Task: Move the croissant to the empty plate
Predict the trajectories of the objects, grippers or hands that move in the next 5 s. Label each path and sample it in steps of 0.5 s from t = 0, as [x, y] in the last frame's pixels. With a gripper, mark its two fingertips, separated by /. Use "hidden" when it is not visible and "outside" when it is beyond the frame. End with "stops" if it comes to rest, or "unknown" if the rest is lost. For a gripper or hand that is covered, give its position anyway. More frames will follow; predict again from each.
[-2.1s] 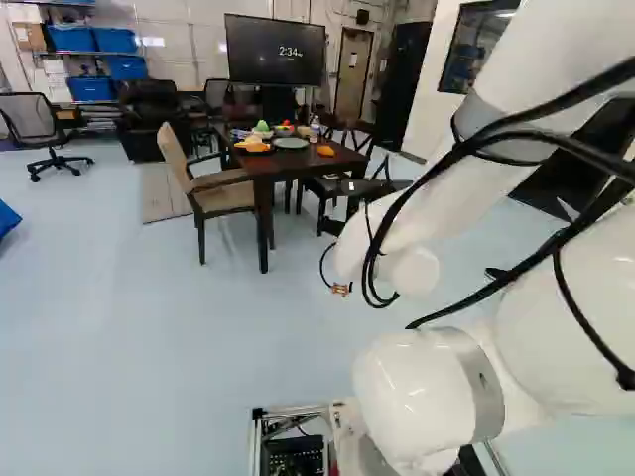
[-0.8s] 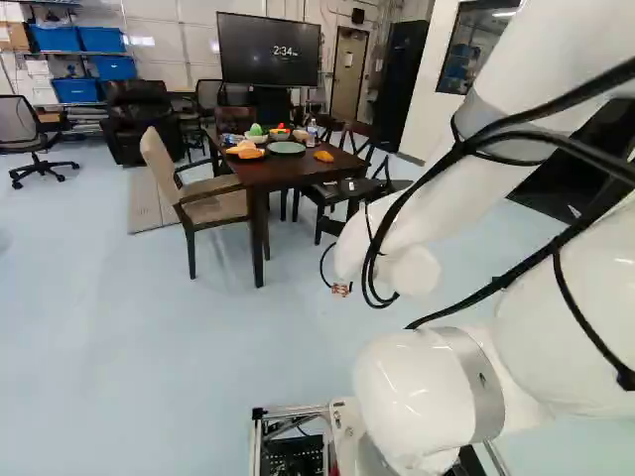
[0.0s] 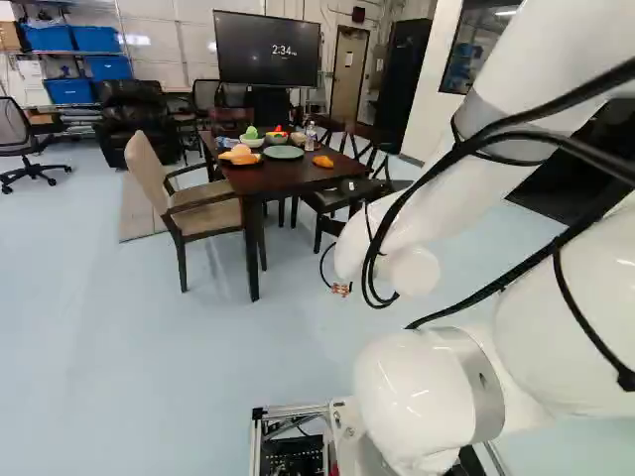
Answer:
golden croissant: [322, 162] [321, 166] [318, 170] [313, 177] [309, 183] [313, 191] [328, 199] [335, 206] [336, 211] [337, 216] [337, 218]

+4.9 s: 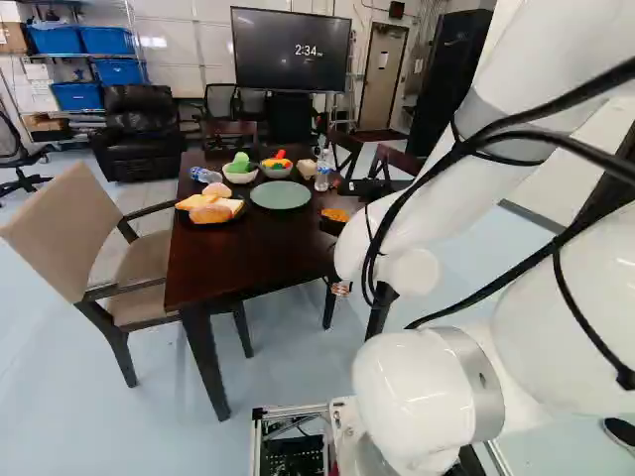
robot's right gripper: [328, 218]/[371, 218] [328, 210]/[370, 209] [322, 198]/[363, 197] [314, 201]/[353, 198] [309, 205]/[347, 199] [309, 206]/[345, 199] [311, 206]/[347, 197] [315, 204]/[350, 195] [316, 208]/[350, 198] [317, 213]/[352, 203] [317, 214]/[352, 203]

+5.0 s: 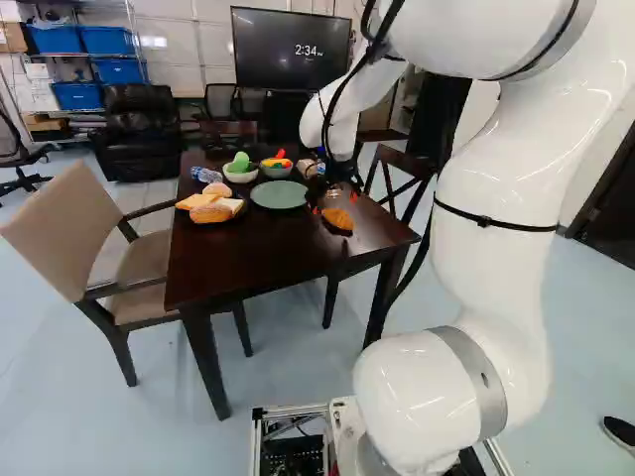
robot's right gripper: [317, 214]/[352, 203] [318, 219]/[352, 209] [318, 219]/[352, 209] [319, 219]/[353, 209] [322, 218]/[356, 208] [323, 220]/[354, 206] [326, 223]/[350, 203] stops

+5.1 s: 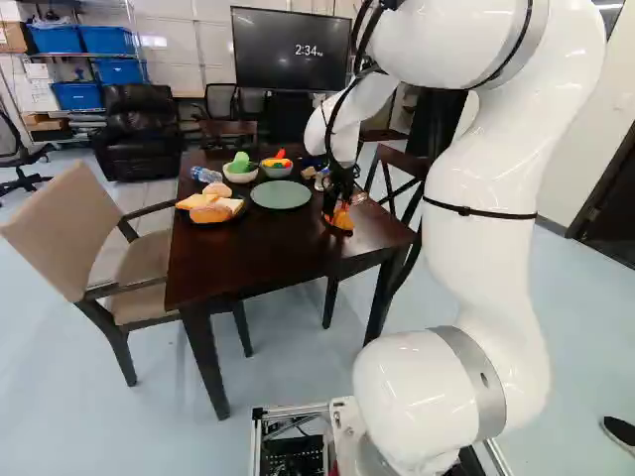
golden croissant: [337, 218] [337, 218] [337, 218] [340, 210] [340, 200] [330, 187] [318, 181] [306, 178] [293, 180] [285, 187] [281, 192]
robot's right gripper: [331, 224]/[345, 212] [332, 223]/[344, 213] [332, 223]/[344, 213] [333, 215]/[345, 205] [333, 205]/[346, 195] [323, 191]/[335, 180] [311, 186]/[322, 175] [298, 181]/[309, 171] [286, 185]/[296, 175] [276, 190]/[286, 180] [275, 196]/[287, 184]

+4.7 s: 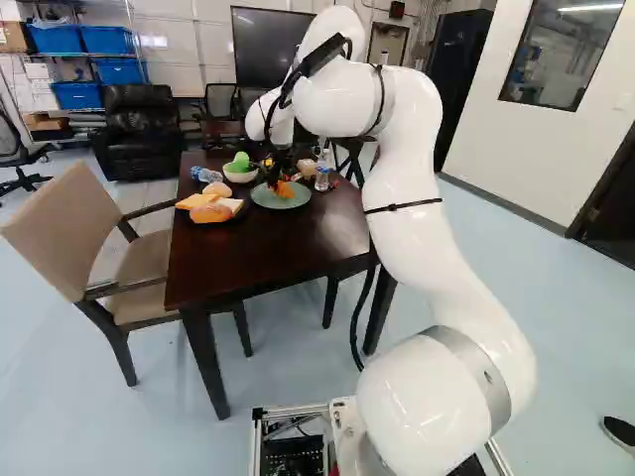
robot's right gripper: [276, 193]/[286, 183] [272, 197]/[289, 180] [271, 189]/[291, 170] [275, 185]/[296, 165] [284, 190]/[306, 169] [295, 194]/[318, 174] [302, 197]/[329, 179] [309, 196]/[339, 181] [321, 198]/[353, 184] [333, 204]/[367, 191] [341, 209]/[376, 195]

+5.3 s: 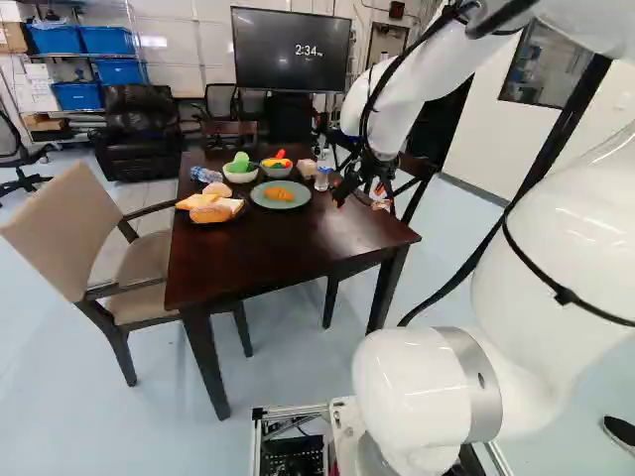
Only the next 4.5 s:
robot's right gripper: [341, 209]/[376, 195] [339, 210]/[375, 197] [337, 212]/[373, 199] [334, 214]/[371, 203] [331, 216]/[370, 208] [329, 217]/[369, 212] [328, 218]/[370, 215] stops

